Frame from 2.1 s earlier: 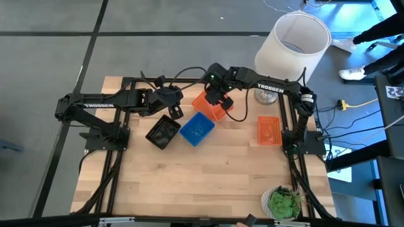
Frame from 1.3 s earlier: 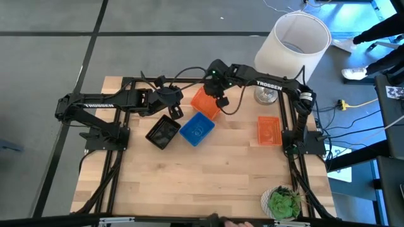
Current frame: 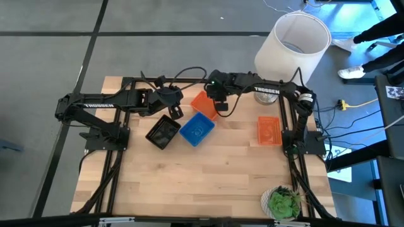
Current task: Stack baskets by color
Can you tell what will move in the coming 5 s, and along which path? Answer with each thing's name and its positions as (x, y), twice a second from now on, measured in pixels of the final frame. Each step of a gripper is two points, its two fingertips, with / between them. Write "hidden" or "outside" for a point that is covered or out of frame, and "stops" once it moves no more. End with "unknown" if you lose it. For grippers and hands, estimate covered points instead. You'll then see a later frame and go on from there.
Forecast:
orange plastic basket: (270, 131) (270, 131) (270, 131) (270, 131) (270, 131) (270, 131) (270, 130) (267, 128) (250, 117) (219, 93) (211, 95)
robot's left gripper: (181, 90)/(182, 93) (175, 103)/(177, 107) (177, 114)/(178, 118) stops
robot's right gripper: (215, 96)/(215, 92) (220, 108)/(221, 104) (240, 117)/(243, 114) (255, 129)/(259, 128) (258, 133)/(262, 132) (257, 135)/(261, 135) (258, 134)/(262, 134) (258, 132)/(260, 132) (243, 120)/(243, 120) (214, 99)/(214, 99) (200, 103)/(200, 103)

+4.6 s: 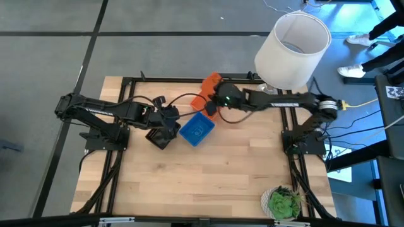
orange plastic basket: (213, 88) (211, 97) (210, 103) stops
robot's left gripper: (177, 114)/(178, 118) (177, 114)/(178, 118) (176, 114)/(177, 118) (176, 114)/(177, 118) (174, 115)/(175, 118) (164, 122)/(165, 125) (159, 135)/(159, 139) (157, 144)/(156, 149) (155, 143)/(153, 147) stops
robot's right gripper: (209, 97)/(209, 97) (202, 104)/(202, 104) (207, 107)/(207, 107) (206, 107)/(207, 106) (205, 105)/(206, 104) (219, 115)/(220, 113) (241, 134)/(240, 132) (254, 135)/(254, 133) (260, 135)/(259, 133) (262, 137)/(262, 135) (257, 139)/(256, 137)

